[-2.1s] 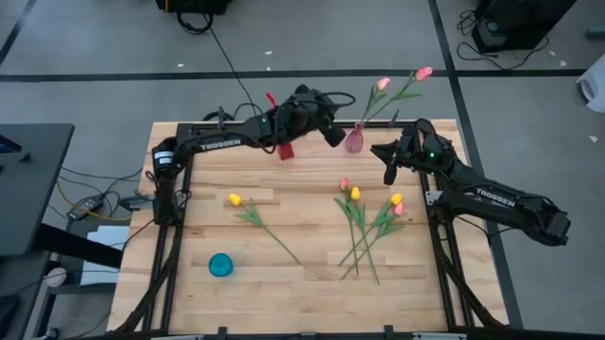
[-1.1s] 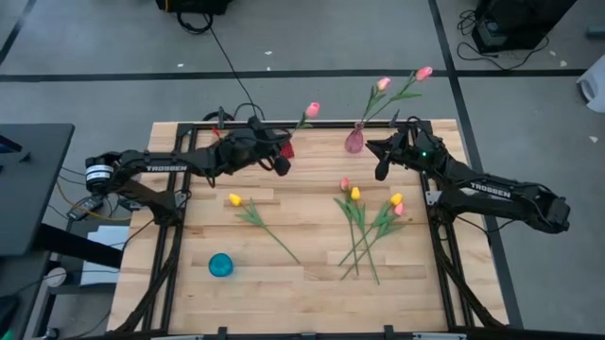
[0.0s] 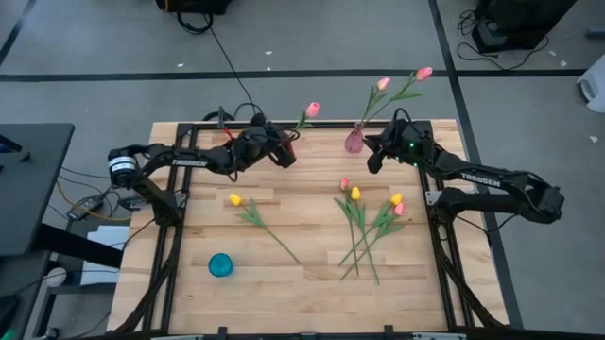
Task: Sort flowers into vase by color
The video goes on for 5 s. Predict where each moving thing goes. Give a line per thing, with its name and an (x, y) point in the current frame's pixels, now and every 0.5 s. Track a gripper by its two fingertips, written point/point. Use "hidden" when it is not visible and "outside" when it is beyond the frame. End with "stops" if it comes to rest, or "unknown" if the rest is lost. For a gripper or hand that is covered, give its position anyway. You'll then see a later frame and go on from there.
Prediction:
pink tulip: (300, 127) (300, 126) (288, 114) (282, 118) (278, 116) (282, 110) stops
pink tulip: (399, 94) (399, 94) (399, 94) (399, 94) (399, 94) (399, 94) (399, 94) (399, 94) (398, 96) (392, 99) (383, 97)
robot's left gripper: (287, 124)/(295, 134) (293, 122)/(298, 128) (292, 123)/(292, 123) (286, 128)/(287, 128) (283, 130)/(289, 136) (268, 140)/(275, 147) (277, 156)/(283, 165) stops
robot's right gripper: (362, 140)/(364, 137) (360, 141)/(363, 137) (359, 143)/(361, 139) (359, 142)/(361, 139) (359, 143)/(361, 139) (377, 128)/(380, 125) (384, 111)/(391, 106) (381, 108)/(387, 102) (387, 99)/(391, 95) (384, 99)/(385, 98) (379, 95)/(380, 94)

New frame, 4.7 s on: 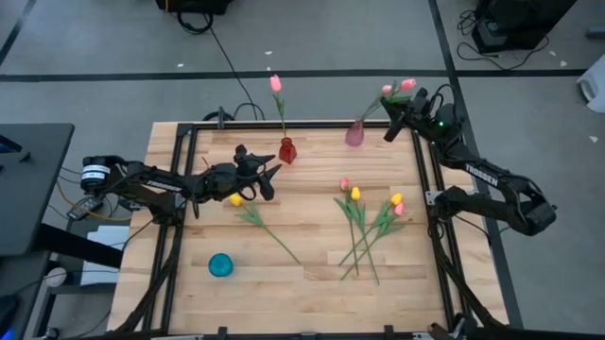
pink tulip: (389, 100) (381, 96) (373, 103) (366, 111) stops
yellow tulip: (364, 230) (364, 230) (364, 230) (364, 230) (364, 230) (364, 230) (364, 230) (364, 230) (364, 230) (374, 223) (360, 210)
pink tulip: (377, 237) (377, 237) (377, 237) (377, 237) (377, 237) (377, 237) (377, 237) (377, 237) (377, 237) (386, 234) (389, 232)
robot's left gripper: (276, 156)/(282, 164) (276, 156)/(282, 164) (276, 155)/(282, 164) (276, 155)/(282, 164) (276, 155)/(282, 163) (282, 163)/(287, 172) (284, 172)/(288, 181) (276, 152)/(283, 162) (281, 161)/(287, 172) (282, 181)/(286, 193) (262, 184)/(265, 196)
robot's right gripper: (381, 99)/(382, 98) (374, 95)/(375, 94) (355, 104)/(356, 103) (354, 112)/(357, 110) (367, 126)/(373, 119) (377, 151)/(382, 144) (368, 184)/(372, 176) (358, 207)/(362, 200) (356, 209)/(361, 202) (358, 209)/(358, 209) (344, 195)/(344, 194)

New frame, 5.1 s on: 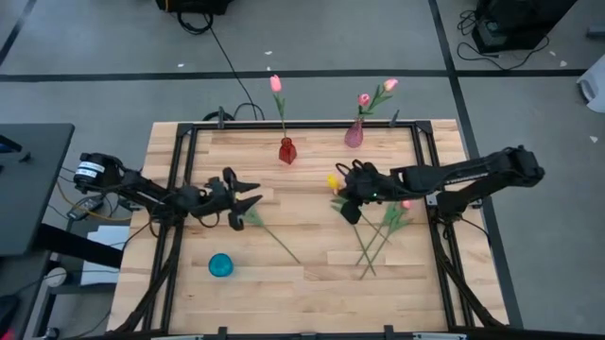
yellow tulip: (354, 206) (308, 211) (281, 214) (259, 216) (258, 215) (258, 215) (240, 225) (214, 239) (201, 242) (207, 242) (223, 243)
robot's left gripper: (261, 185)/(263, 196) (264, 190)/(267, 200) (259, 207)/(258, 217) (254, 218)/(253, 228) (262, 218)/(261, 227) (264, 218)/(264, 223) (258, 222)/(258, 223) (215, 259)/(215, 259) (205, 249)/(205, 249) (212, 248)/(212, 248) (219, 246)/(213, 254)
robot's right gripper: (338, 194)/(338, 193) (296, 204)/(296, 204) (268, 224)/(268, 223) (256, 217)/(256, 216) (255, 215)/(255, 214) (255, 215)/(255, 214) (259, 221)/(258, 211) (269, 239)/(267, 225) (269, 240)/(267, 226) (269, 240)/(267, 226) (271, 233)/(272, 221)

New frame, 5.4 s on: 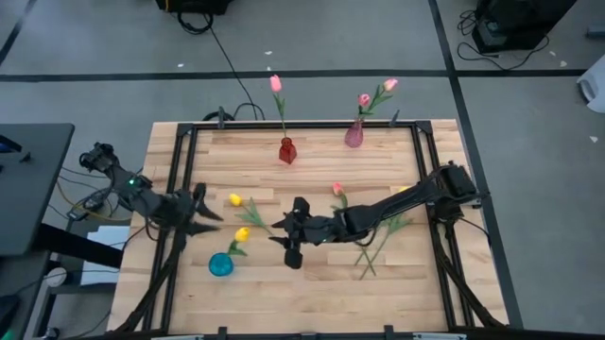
yellow tulip: (260, 224) (260, 224) (260, 224) (261, 207) (256, 194) (230, 194) (224, 197) (218, 201) (213, 203) (211, 204) (207, 202)
robot's left gripper: (224, 221)/(221, 230) (228, 205)/(228, 213) (228, 205)/(228, 212) (228, 210)/(228, 217) (231, 211)/(231, 219) (238, 204)/(238, 212) (238, 201)/(239, 216) (241, 202)/(243, 217) (242, 210)/(242, 213) (241, 211)/(241, 211) (235, 210)/(235, 210)
robot's right gripper: (269, 239)/(271, 228) (265, 231)/(269, 222) (263, 234)/(267, 225) (268, 228)/(268, 228) (271, 197)/(271, 197) (244, 200)/(244, 200) (240, 203)/(240, 203) (232, 210)/(232, 209) (231, 210)/(231, 210) (232, 213)/(233, 207) (240, 209)/(242, 200)

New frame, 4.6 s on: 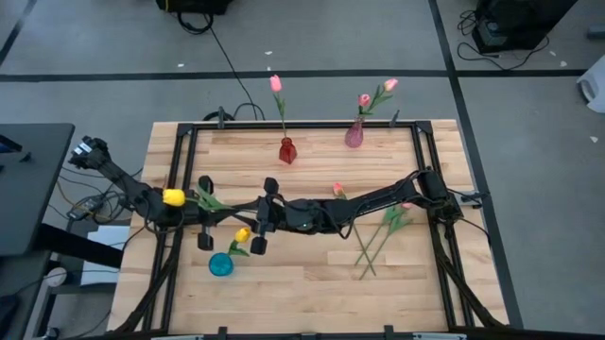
yellow tulip: (211, 204) (206, 201) (196, 210) (201, 223) (206, 237) (209, 243) (213, 247) (220, 244) stops
pink tulip: (353, 224) (353, 224) (353, 224) (353, 224) (353, 224) (353, 224) (353, 224) (353, 224) (353, 224) (353, 223) (347, 205)
robot's left gripper: (240, 210)/(240, 210) (232, 214)/(232, 214) (210, 232)/(210, 232) (210, 236)/(210, 236) (212, 252)/(212, 252) (213, 255)/(210, 260) (212, 237)/(208, 245) (218, 200)/(219, 208) (219, 198)/(221, 206) (213, 189)/(213, 195) (211, 191)/(211, 194)
robot's right gripper: (232, 214)/(234, 207) (246, 208)/(248, 199) (284, 216)/(287, 208) (310, 213)/(315, 205) (313, 217)/(318, 210) (307, 216)/(311, 209) (308, 216)/(312, 209) (330, 209)/(333, 204) (350, 227)/(357, 220) (352, 226)/(357, 221) (353, 216)/(353, 216)

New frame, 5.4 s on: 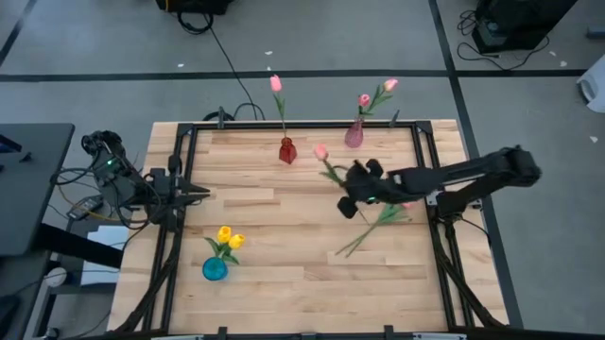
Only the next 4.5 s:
pink tulip: (361, 112) (361, 112) (361, 112) (361, 113) (360, 113) (360, 116) (363, 131) (366, 145) (369, 150) (371, 149)
pale pink tulip: (375, 103) (375, 103) (375, 103) (375, 103) (375, 104) (374, 106) (373, 115) (381, 122) (388, 128) (387, 131)
pink glass vase: (354, 134) (354, 134) (354, 134) (354, 134) (354, 135) (355, 138) (358, 152) (362, 159) (365, 163) (366, 165)
pink tulip: (338, 180) (365, 139) (381, 114) (379, 106) (372, 108) (367, 112) (369, 117) (369, 122) (374, 127) (374, 128)
robot's right gripper: (341, 185)/(341, 185) (365, 145)/(366, 145) (378, 115)/(378, 115) (376, 104)/(376, 104) (366, 107)/(367, 106) (362, 117)/(362, 117) (365, 129)/(365, 129) (362, 137)/(367, 133) (370, 144)/(376, 139) (372, 147)/(378, 141)

